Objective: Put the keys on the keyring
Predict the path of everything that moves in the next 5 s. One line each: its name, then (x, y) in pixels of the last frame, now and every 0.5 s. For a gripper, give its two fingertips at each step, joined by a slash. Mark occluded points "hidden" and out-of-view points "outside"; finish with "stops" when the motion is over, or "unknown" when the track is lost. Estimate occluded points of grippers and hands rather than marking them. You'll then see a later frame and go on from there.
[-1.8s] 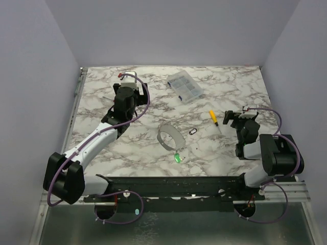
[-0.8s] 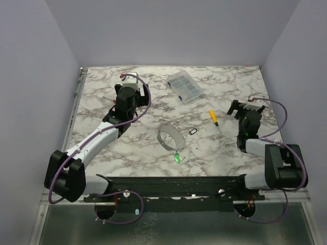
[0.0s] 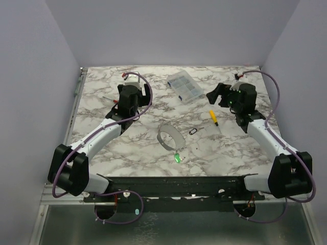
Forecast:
robot's left gripper: (132, 93)/(148, 93) (134, 93)/(149, 93) (135, 93)/(149, 93) (157, 100)/(169, 108) (180, 131)/(186, 141) (180, 143)/(183, 149) (181, 147)/(184, 153) (183, 147)/(185, 150) (182, 146)/(184, 149) (182, 147)/(182, 148) (181, 147)/(181, 147)
robot's right gripper: (207, 95)/(221, 96) (190, 113)/(202, 112) (188, 125)/(198, 122) (196, 128)/(207, 130) (208, 121)/(221, 125) (206, 124)/(220, 128) (206, 125)/(220, 128) (205, 127)/(219, 129) stops

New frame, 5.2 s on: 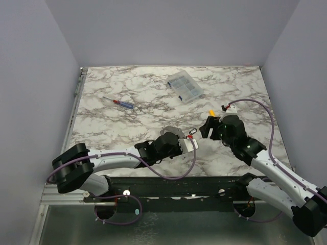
robot's left gripper: (182, 145)/(182, 145) (180, 140)/(180, 140) (177, 141)/(177, 141) (176, 139)/(176, 139) (176, 137)/(176, 137) (171, 128)/(178, 142) (168, 131)/(171, 141) (176, 130)/(178, 142) (181, 141)/(181, 149) stops
robot's right gripper: (200, 128)/(213, 128) (192, 138)/(201, 131) (185, 147)/(190, 137) (176, 147)/(181, 136) (175, 141)/(177, 138) (179, 138)/(179, 138) (178, 139)/(178, 139) (175, 145)/(175, 144) (175, 148)/(175, 147) stops

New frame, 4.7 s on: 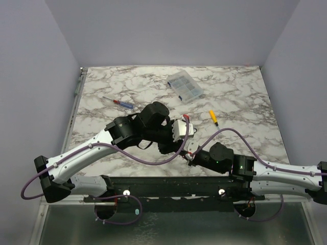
large metal keyring plate: hidden hidden hidden hidden hidden hidden hidden (169, 145) (170, 145) (173, 143) (176, 139)
robot's left gripper: (180, 140)/(181, 150) (181, 142)/(181, 149) (180, 140)/(182, 149) (181, 146)/(182, 147) (182, 144)/(182, 144) (181, 142)/(181, 142) (181, 142)/(181, 142) (181, 140)/(181, 140) (181, 139)/(181, 139) (180, 138)/(180, 138) (174, 134)/(178, 145)
robot's right gripper: (175, 150)/(175, 149) (176, 149)/(176, 149) (176, 148)/(177, 148) (177, 147)/(177, 147) (178, 145)/(178, 145) (176, 144)/(176, 143) (176, 145)/(179, 139) (178, 144)/(181, 139) (177, 145)/(180, 139) (180, 141)/(180, 141) (178, 141)/(178, 141)

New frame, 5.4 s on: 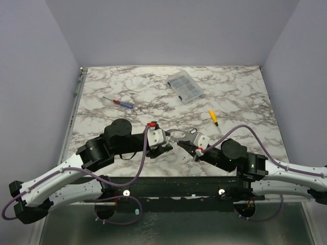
large metal keyring plate: (180, 136) (175, 141) hidden (172, 163) (178, 152) (176, 150) (173, 151) (174, 151) (168, 148) stops
robot's left gripper: (171, 135)/(173, 148) (176, 139)/(176, 148) (179, 147)/(179, 147) (178, 145)/(178, 145) (176, 143)/(176, 143) (176, 141)/(176, 141) (175, 141)/(175, 141) (175, 142)/(175, 142) (175, 142)/(175, 142) (175, 144)/(175, 144) (173, 135)/(176, 151)
robot's right gripper: (178, 141)/(178, 141) (178, 147)/(178, 147) (179, 148)/(179, 148) (182, 150)/(189, 135) (185, 146)/(189, 138) (177, 147)/(180, 140) (177, 144)/(179, 139) (177, 142)/(179, 138) (175, 144)/(176, 141) (173, 145)/(173, 144) (173, 142)/(173, 142)

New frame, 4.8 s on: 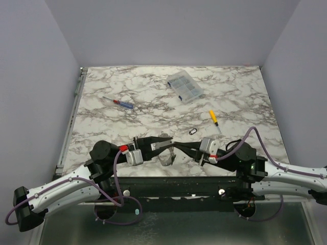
large metal keyring plate: (166, 150) (171, 148) (174, 148) (175, 151) (175, 151) (175, 151) (175, 149) (172, 150) stops
robot's right gripper: (173, 143)/(173, 143) (174, 141)/(174, 141) (177, 141)/(177, 141) (177, 144)/(177, 144) (177, 144)/(177, 144) (177, 144)/(177, 144) (177, 144)/(177, 144) (180, 142)/(183, 136) (176, 146)/(177, 140) (174, 147)/(175, 142) (173, 147)/(174, 142)

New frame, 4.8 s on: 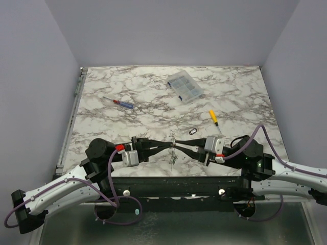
large metal keyring plate: (173, 151) (172, 151) (172, 151) (173, 148) (180, 140) (196, 128) (213, 122) (220, 122) (221, 122) (221, 124) (220, 127)
key with green tag: (174, 158) (175, 159) (176, 160) (175, 155) (178, 144) (194, 131) (212, 123) (219, 122) (219, 123) (219, 126) (218, 128)
robot's left gripper: (173, 144)/(173, 144) (173, 144)/(173, 144) (172, 143)/(172, 144) (167, 129)/(172, 150) (161, 117)/(171, 134) (162, 113)/(173, 126) (173, 103)/(184, 105) (180, 121)/(189, 119) (192, 126)/(199, 124) (191, 127)/(197, 127) (193, 126)/(194, 126)
robot's right gripper: (173, 147)/(174, 142) (172, 146)/(173, 142) (172, 144)/(172, 144) (174, 142)/(174, 142) (182, 132)/(182, 132) (203, 118)/(203, 118) (222, 108)/(222, 108) (233, 111)/(233, 111) (233, 113)/(233, 113) (231, 114)/(231, 114) (229, 114)/(229, 114)

